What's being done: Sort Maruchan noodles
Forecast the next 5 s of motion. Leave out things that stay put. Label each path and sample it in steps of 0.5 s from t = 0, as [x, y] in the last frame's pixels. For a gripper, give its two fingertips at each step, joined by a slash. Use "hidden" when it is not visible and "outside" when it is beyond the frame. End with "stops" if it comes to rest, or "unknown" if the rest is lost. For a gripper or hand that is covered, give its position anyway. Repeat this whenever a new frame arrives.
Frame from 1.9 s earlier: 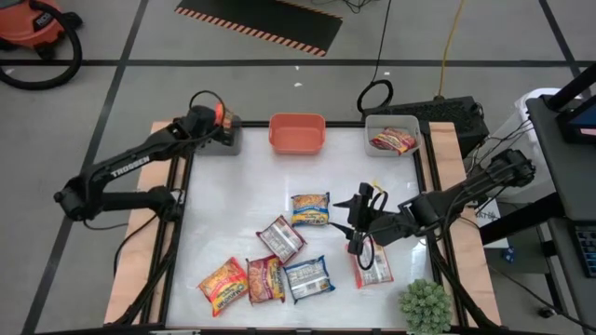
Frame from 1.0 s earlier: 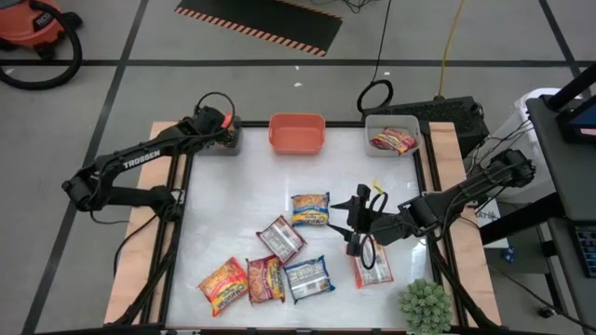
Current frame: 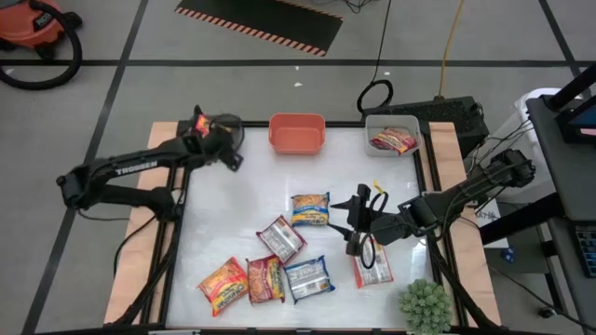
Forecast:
robot's left gripper: [223, 144]/[232, 150] [245, 170]/[251, 181] [246, 176]/[251, 187] [246, 176]/[251, 187] [246, 176]/[251, 187] [246, 176]/[251, 187] [247, 176]/[253, 187] [250, 175]/[256, 186] [265, 181]/[270, 193] [275, 187]/[279, 198] [287, 192]/[292, 210]
robot's right gripper: [327, 223]/[331, 207] [317, 228]/[320, 213] [313, 228]/[315, 214] [325, 217]/[327, 204] [328, 218]/[331, 205] [328, 219]/[331, 207] [324, 214]/[325, 212] [321, 199]/[321, 199] [319, 195]/[319, 195] stops

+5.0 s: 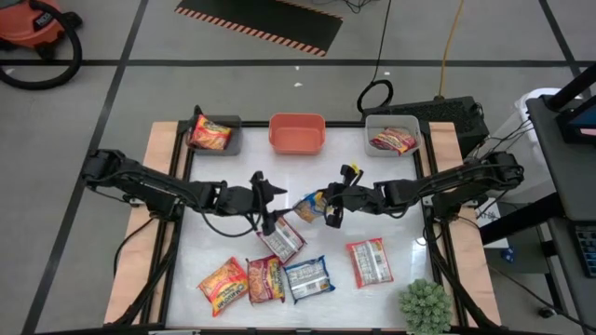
blue noodle packet: [311, 206] [310, 205] [309, 204] [308, 189] [309, 163] [309, 138] [303, 113] [307, 104] [310, 110] [309, 118] [309, 120]
robot's left gripper: [287, 192]/[292, 210] [296, 189]/[304, 210] [301, 195]/[304, 209] [302, 199]/[304, 206] [304, 190]/[307, 197] [299, 145]/[303, 150] [289, 113]/[292, 116] [296, 104]/[301, 107] [295, 111]/[300, 114] [298, 119]/[303, 121] [298, 123]/[304, 124]
robot's right gripper: [317, 192]/[317, 192] [312, 190]/[312, 190] [313, 190]/[313, 190] [313, 189]/[313, 189] [326, 180]/[328, 175] [356, 180]/[359, 175] [360, 183]/[363, 177] [358, 189]/[361, 183] [357, 190]/[359, 185] [357, 193]/[359, 188] [357, 196]/[359, 191]

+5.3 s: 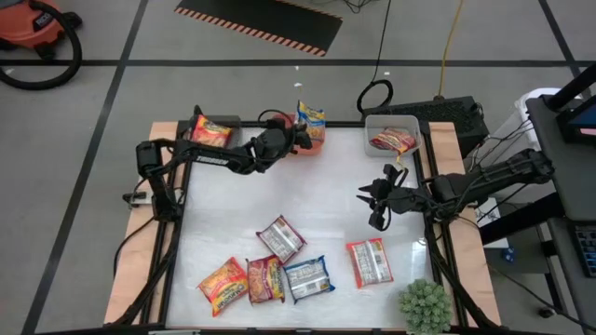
blue noodle packet: [310, 122] [305, 126] [301, 130] [296, 135] [292, 138] stops
robot's left gripper: [300, 124]/[305, 124] [295, 125]/[301, 125] [294, 126]/[302, 127] [290, 127]/[300, 129] [299, 140]/[307, 147] [278, 168]/[283, 179] [277, 193]/[281, 205] [280, 208]/[282, 222] [278, 218]/[280, 232] [275, 224]/[276, 238] [274, 223]/[274, 237]
robot's right gripper: [357, 196]/[359, 190] [356, 191]/[358, 185] [356, 191]/[358, 186] [356, 191]/[358, 186] [356, 193]/[357, 187] [355, 197]/[356, 192] [343, 230]/[344, 225] [336, 262]/[337, 256] [317, 259]/[318, 253] [307, 249]/[309, 240] [301, 244]/[303, 236]

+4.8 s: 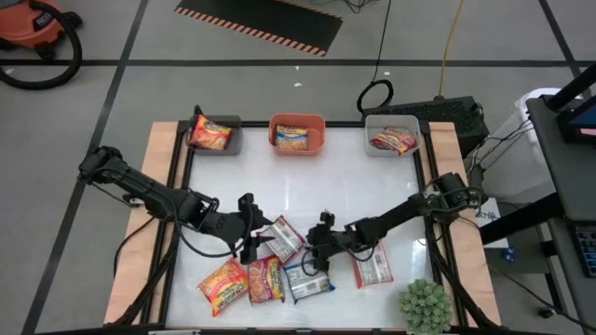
maroon noodle packet: [281, 239] [282, 238] [287, 227] [292, 224] [293, 224] [293, 226] [294, 230] [296, 221] [302, 203] [304, 198] [305, 195]
robot's left gripper: [273, 224]/[274, 238] [275, 218]/[276, 232] [278, 205]/[278, 220] [279, 194]/[281, 208] [282, 202]/[283, 217] [289, 204]/[289, 226] [297, 212]/[294, 233] [288, 197]/[289, 219] [289, 202]/[290, 224] [299, 197]/[303, 219] [300, 189]/[308, 207]
robot's right gripper: [304, 248]/[306, 238] [301, 234]/[301, 233] [302, 214]/[302, 214] [306, 208]/[306, 208] [301, 213]/[301, 213] [301, 215]/[301, 215] [300, 221]/[300, 221] [299, 211]/[299, 211] [306, 190]/[306, 190] [308, 186]/[308, 186] [312, 184]/[312, 184]

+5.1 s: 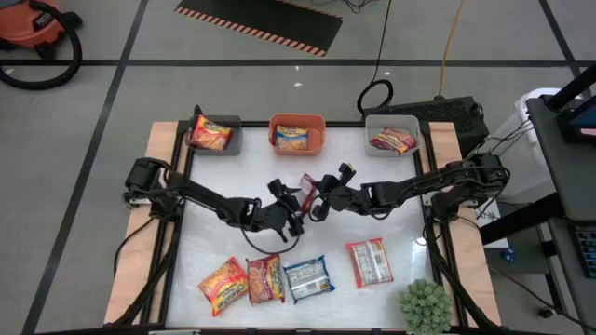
maroon noodle packet: [305, 195] [303, 195] [300, 196] [298, 197] [297, 199] [298, 203] [304, 209] [306, 211] [323, 187] [351, 147] [377, 115]
robot's left gripper: [302, 190]/[311, 208] [303, 193]/[313, 211] [297, 185]/[307, 200] [301, 191]/[305, 199] [300, 194]/[304, 202] [300, 199]/[302, 207] [307, 206]/[308, 215] [308, 207]/[309, 216] [297, 201]/[300, 221] [267, 191]/[271, 211] [268, 183]/[272, 203]
robot's right gripper: [313, 183]/[313, 183] [311, 183]/[311, 183] [310, 191]/[310, 191] [311, 194]/[311, 194] [315, 194]/[315, 194] [322, 212]/[323, 201] [313, 223]/[313, 203] [309, 216]/[309, 207] [310, 212]/[311, 203] [337, 177]/[340, 170] [380, 120]/[387, 116]

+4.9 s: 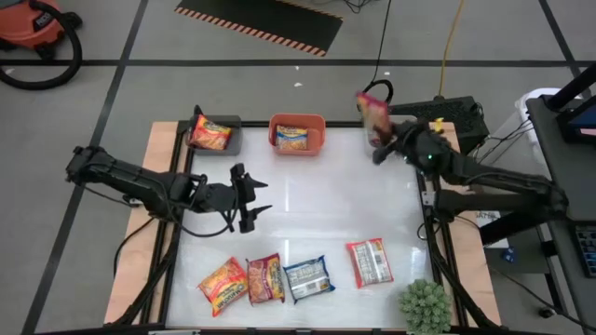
maroon noodle packet: [374, 115] [387, 114] [401, 121] [401, 130] [397, 131] [392, 132] [386, 132] stops
robot's left gripper: [268, 185]/[272, 205] [268, 177]/[274, 196] [271, 174]/[277, 193] [274, 174]/[279, 193] [278, 181]/[283, 200] [277, 181]/[281, 200] [278, 175]/[283, 194] [280, 172]/[286, 190] [278, 181]/[284, 199] [277, 195]/[281, 214] [276, 201]/[281, 220]
robot's right gripper: [374, 126]/[380, 121] [383, 123]/[390, 121] [394, 129]/[400, 130] [397, 130]/[405, 134] [394, 129]/[408, 131] [393, 131]/[408, 131] [388, 133]/[394, 132] [369, 134]/[373, 132] [352, 162]/[354, 159] [346, 191]/[347, 187] [332, 228]/[333, 223]

